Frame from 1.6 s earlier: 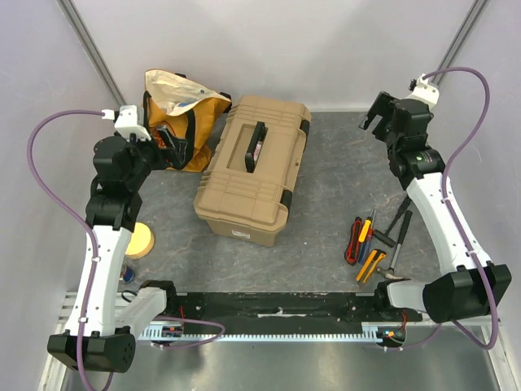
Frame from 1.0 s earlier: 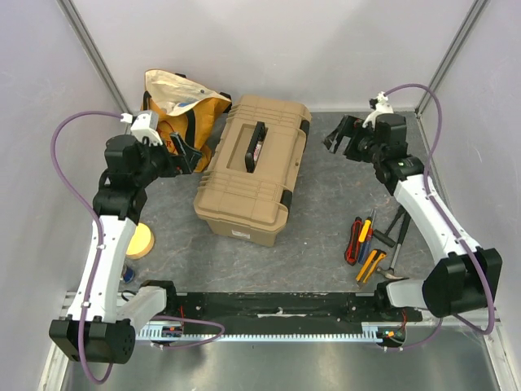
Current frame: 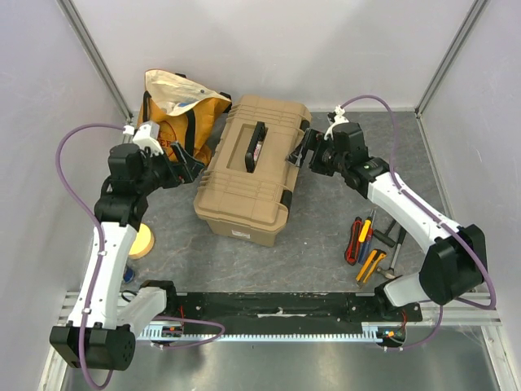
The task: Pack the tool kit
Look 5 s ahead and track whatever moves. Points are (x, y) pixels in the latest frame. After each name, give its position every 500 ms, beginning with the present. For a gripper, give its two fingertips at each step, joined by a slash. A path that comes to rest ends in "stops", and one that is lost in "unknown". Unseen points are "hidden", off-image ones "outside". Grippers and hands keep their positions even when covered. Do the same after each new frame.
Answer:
tan plastic toolbox: (252, 169) (253, 163) (254, 156) (258, 143) (258, 143) (257, 143) (254, 143) stops
robot's left gripper: (179, 170)/(202, 165) (201, 181)/(218, 176) (212, 160)/(226, 156) (211, 141)/(229, 136) (200, 136)/(219, 131) (202, 157)/(220, 149) (198, 158)/(216, 150) (198, 145)/(218, 137) (210, 141)/(227, 135) (211, 138)/(228, 132) (218, 126)/(234, 121)
robot's right gripper: (288, 158)/(309, 164) (285, 159)/(299, 166) (288, 141)/(300, 148) (296, 135)/(313, 149) (306, 162)/(312, 182) (295, 159)/(294, 178) (303, 153)/(303, 174) (306, 126)/(304, 147) (307, 108)/(300, 127) (308, 104)/(298, 120) (305, 105)/(298, 116)

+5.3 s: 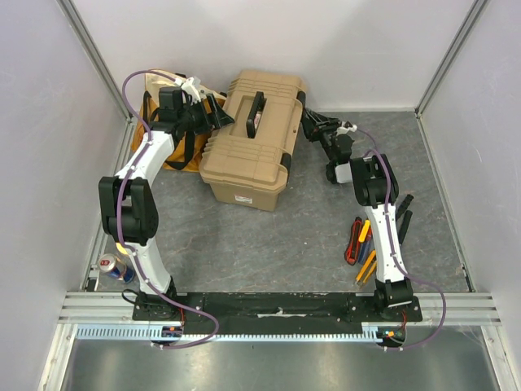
robot's left gripper: (218, 126)/(234, 121) (217, 127)/(233, 122) (216, 127)/(232, 122) (216, 127)/(232, 122) (217, 127)/(232, 122) (216, 127)/(232, 122) (216, 127)/(232, 122) (216, 127)/(232, 122) (216, 127)/(232, 122) (208, 131)/(226, 125) (201, 155)/(220, 149)
robot's right gripper: (304, 110)/(300, 116) (308, 111)/(306, 115) (304, 105)/(305, 117) (303, 102)/(305, 114) (295, 103)/(306, 115) (296, 98)/(306, 113) (294, 94)/(304, 112) (302, 94)/(309, 113) (332, 117)/(341, 139) (318, 140)/(330, 158) (306, 164)/(313, 181)

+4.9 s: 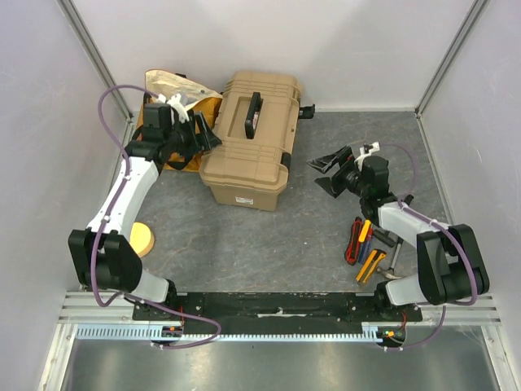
robot's left gripper: (201, 148)/(220, 143) (198, 162)/(217, 155) (200, 162)/(219, 155) (201, 162)/(220, 155) (201, 162)/(220, 155) (202, 163)/(220, 155) (203, 163)/(222, 156) (205, 163)/(223, 157) (205, 163)/(223, 156) (204, 161)/(223, 155) (222, 129)/(243, 131)
robot's right gripper: (308, 163)/(316, 180) (291, 165)/(288, 184) (293, 167)/(291, 187) (292, 168)/(288, 188) (292, 156)/(283, 175) (292, 156)/(284, 174) (293, 159)/(291, 177) (286, 157)/(291, 177) (288, 161)/(300, 180) (310, 171)/(329, 188) (315, 160)/(338, 174)

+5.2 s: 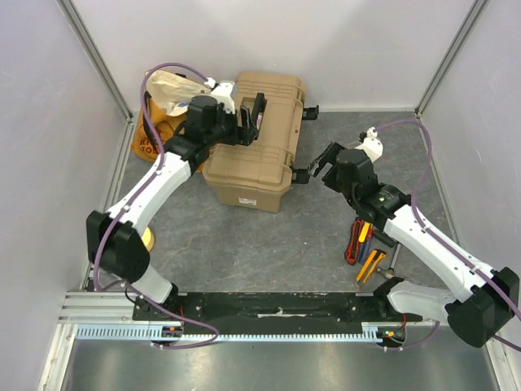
tan plastic toolbox: (256, 142) (255, 142) (254, 140) (253, 136) (251, 136) (248, 139) (242, 143) stops
black tool tray: hidden hidden hidden (265, 116) (262, 117) (260, 122) (260, 129) stops
yellow tote bag: (179, 121) (179, 121) (179, 121) (179, 121) (178, 121) (174, 122) (169, 124) stops
robot's left gripper: (236, 128)/(257, 131) (250, 126)/(254, 126) (245, 122)/(250, 121) (235, 114)/(239, 112) (226, 112)/(228, 109) (202, 116)/(203, 112) (190, 129)/(191, 125) (185, 132)/(185, 127) (167, 126)/(169, 112) (132, 116)/(142, 101) (149, 113)/(163, 107)
robot's right gripper: (313, 162)/(337, 175) (309, 164)/(334, 175) (308, 159)/(331, 171) (291, 157)/(315, 165) (286, 159)/(311, 163) (293, 162)/(316, 168) (299, 165)/(320, 172) (328, 163)/(349, 173) (319, 134)/(347, 144) (266, 125)/(294, 127) (253, 132)/(273, 132)

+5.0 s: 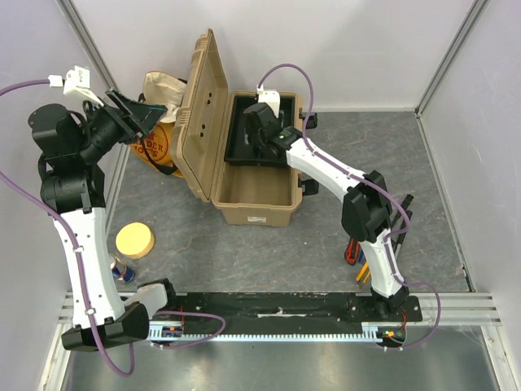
black tool tray: (260, 130) (262, 125) (282, 113) (368, 105) (370, 141) (363, 149) stops
robot's left gripper: (151, 113)/(165, 108) (154, 113)/(168, 109) (153, 112)/(168, 107) (157, 113)/(171, 109) (158, 113)/(173, 109) (160, 112)/(174, 108) (186, 117)/(200, 116) (206, 121)/(221, 123) (212, 122)/(227, 125) (215, 125)/(230, 128) (215, 126)/(231, 130)
robot's right gripper: (253, 132)/(272, 132) (261, 132)/(266, 132) (265, 113)/(274, 113) (372, 105)/(380, 109) (366, 148)/(374, 151) (359, 152)/(371, 157) (373, 141)/(391, 150) (372, 211)/(392, 221) (397, 216)/(416, 232) (398, 217)/(406, 223) (391, 223)/(401, 230)

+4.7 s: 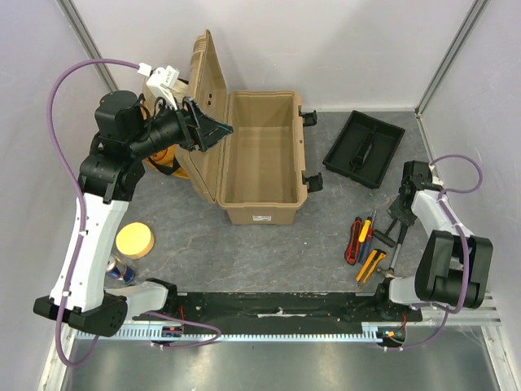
black rubber mallet: (395, 222) (395, 222) (402, 197) (336, 111) (271, 144) (255, 162) (254, 174) stops
robot's left gripper: (215, 125)/(231, 129) (214, 125)/(231, 129) (213, 128)/(230, 132) (208, 127)/(226, 130) (205, 128)/(224, 130) (203, 127)/(222, 130) (203, 126)/(223, 129) (203, 126)/(223, 128) (206, 128)/(225, 131) stops
robot's right gripper: (396, 218)/(404, 224) (392, 227)/(395, 229) (403, 202)/(403, 202) (334, 120)/(334, 120) (260, 152)/(260, 152) (251, 173)/(251, 173) (253, 175)/(266, 177) (282, 125)/(302, 130) (387, 172)/(412, 187) (399, 223)/(419, 244) (392, 229)/(402, 241)

